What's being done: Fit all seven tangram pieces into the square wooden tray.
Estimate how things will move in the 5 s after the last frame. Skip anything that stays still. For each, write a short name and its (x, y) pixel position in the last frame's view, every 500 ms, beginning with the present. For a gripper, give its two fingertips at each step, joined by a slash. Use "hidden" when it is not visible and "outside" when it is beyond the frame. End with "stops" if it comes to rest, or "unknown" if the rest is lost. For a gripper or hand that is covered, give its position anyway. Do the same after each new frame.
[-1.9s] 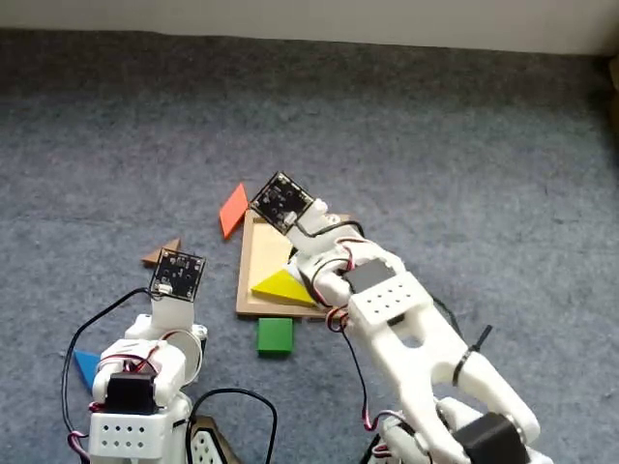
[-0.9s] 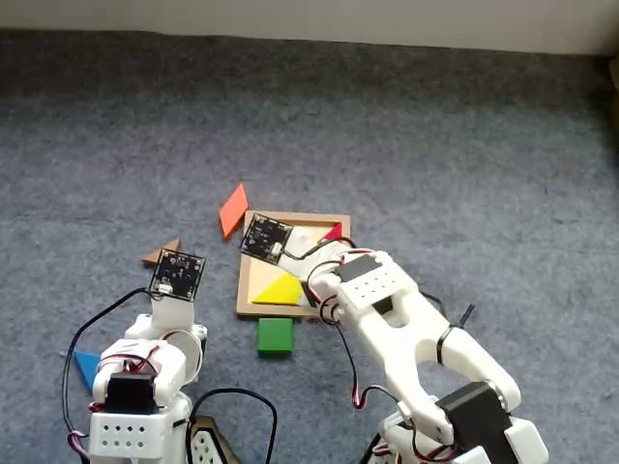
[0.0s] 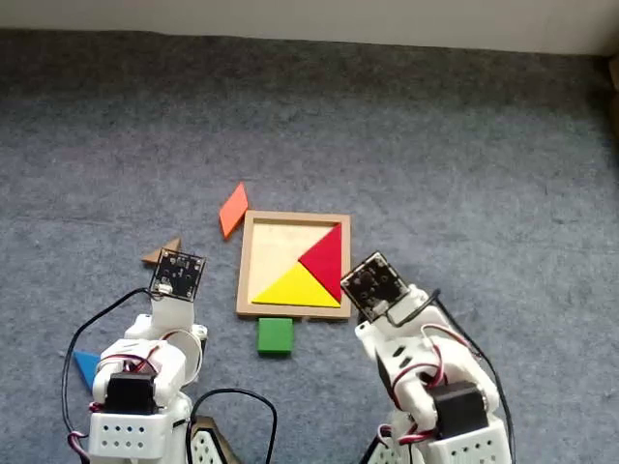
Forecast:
left gripper: (184, 334)/(195, 336) (184, 334)/(195, 336) (184, 334)/(195, 336) (184, 334)/(195, 336) (185, 329)/(208, 337) (185, 323)/(221, 337) (214, 324)/(258, 341) (256, 334)/(305, 349) (258, 336)/(302, 350) (255, 328)/(290, 344) (256, 306)/(288, 325)
right gripper: (363, 326)/(370, 315) (365, 322)/(374, 312) (367, 317)/(377, 308) (369, 313)/(380, 304) (371, 313)/(382, 304) (372, 312)/(383, 304) stops

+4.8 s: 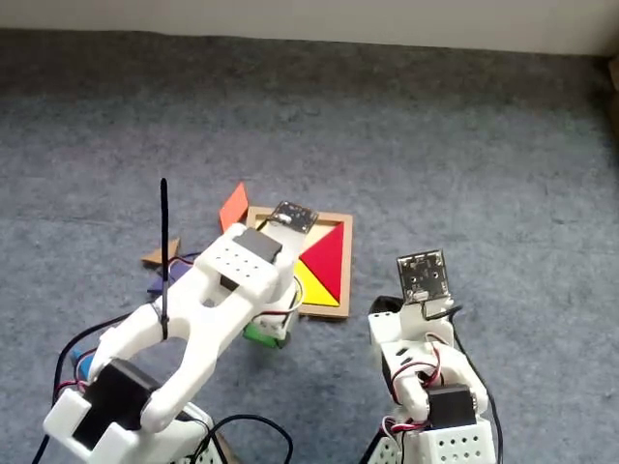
green square: (265, 328) hidden hidden hidden (274, 255) stops
blue small triangle: (91, 366) (91, 366) (91, 366) (91, 366) (91, 366) hidden hidden (91, 366) (91, 361) (92, 352) (93, 343)
left gripper: (251, 322)/(283, 341) (265, 282)/(295, 302) (260, 259)/(289, 279) (250, 239)/(279, 261) (213, 248)/(246, 266) (133, 302)/(179, 307) (94, 335)/(143, 335) (81, 356)/(129, 355) (77, 359)/(122, 358) (79, 351)/(120, 350) (81, 342)/(118, 342)

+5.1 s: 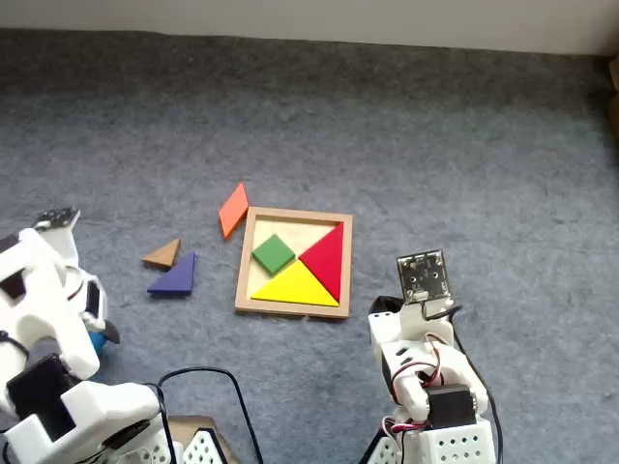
blue small triangle: (93, 341) (144, 317) (195, 292) (246, 268) (251, 273) (256, 277) stops
purple medium triangle: (177, 279) (177, 279) (177, 279) (177, 279) (177, 279) (177, 279) (177, 279) (177, 279) (180, 283) (185, 287) (190, 290)
left gripper: (81, 340)/(118, 340) (134, 316)/(167, 318) (187, 292)/(215, 296) (240, 268)/(264, 275) (208, 260)/(235, 266) (175, 252)/(206, 258) (152, 246)/(186, 258) (144, 246)/(176, 264) (145, 250)/(173, 273) (153, 253)/(177, 280) (161, 255)/(182, 281)

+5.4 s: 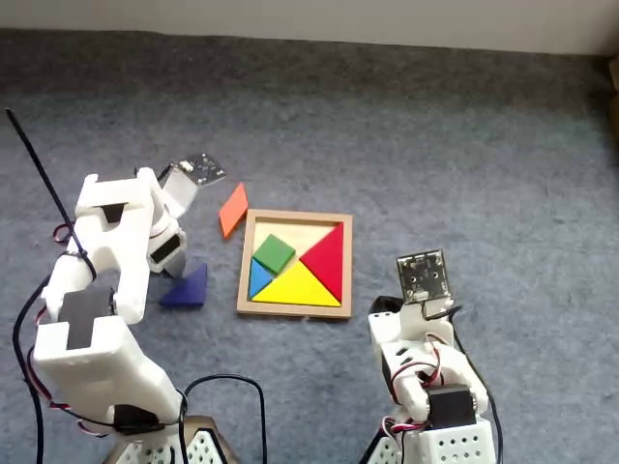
brown small triangle: hidden hidden hidden (289, 232) (291, 234) (292, 234) hidden (299, 248) stops
left gripper: (162, 258)/(179, 277) (197, 253)/(209, 274) (249, 238)/(259, 257) (289, 222)/(298, 241) (289, 217)/(302, 238) (281, 223)/(291, 242) (291, 243)/(298, 261) (281, 244)/(289, 262) (233, 240)/(244, 257) (224, 225)/(243, 244) (216, 209)/(242, 231)

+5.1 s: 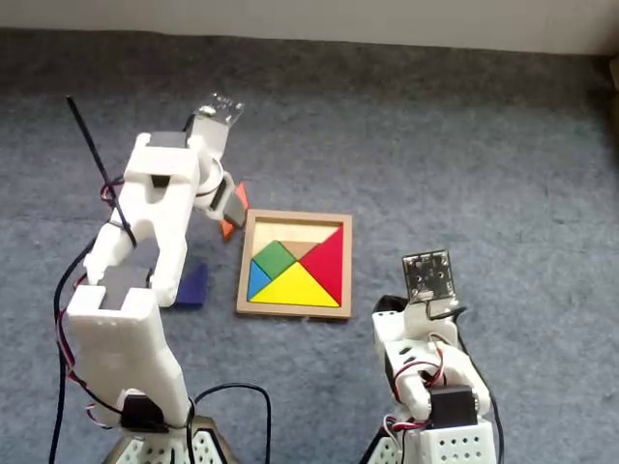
orange parallelogram: (233, 210) (233, 210) (232, 210) (232, 209) (244, 206) (266, 207) (289, 222) (312, 237) (312, 237) (316, 229) (313, 231)
left gripper: (214, 206)/(242, 228) (213, 210)/(241, 234) (218, 203)/(242, 224) (224, 203)/(242, 224) (236, 202)/(250, 222) (259, 203)/(269, 225) (284, 215)/(291, 237) (309, 227)/(312, 250) (289, 229)/(292, 247) (295, 213)/(298, 229) (296, 209)/(299, 224)

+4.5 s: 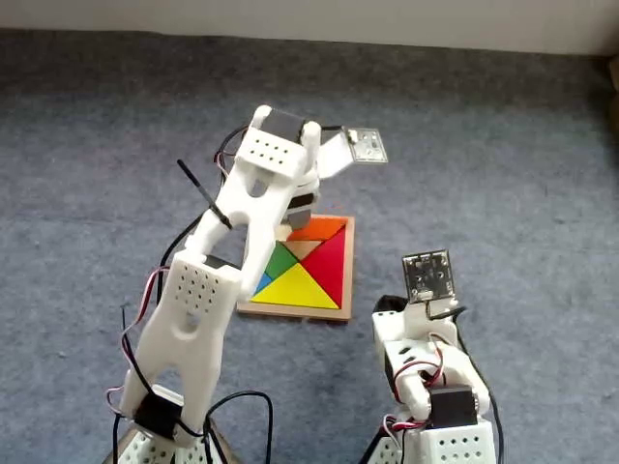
purple medium triangle: hidden hidden (190, 290) (190, 290) (190, 290) (190, 290) (190, 290) (190, 289) (203, 280) (226, 266) (248, 251)
left gripper: (295, 213)/(298, 229) (296, 209)/(299, 224) (240, 182)/(250, 196) (200, 240)/(216, 257) (177, 278)/(200, 302) (178, 286)/(208, 318) (180, 283)/(206, 315) (182, 282)/(203, 309) (197, 274)/(216, 297) (220, 259)/(240, 281) (244, 245)/(264, 265)

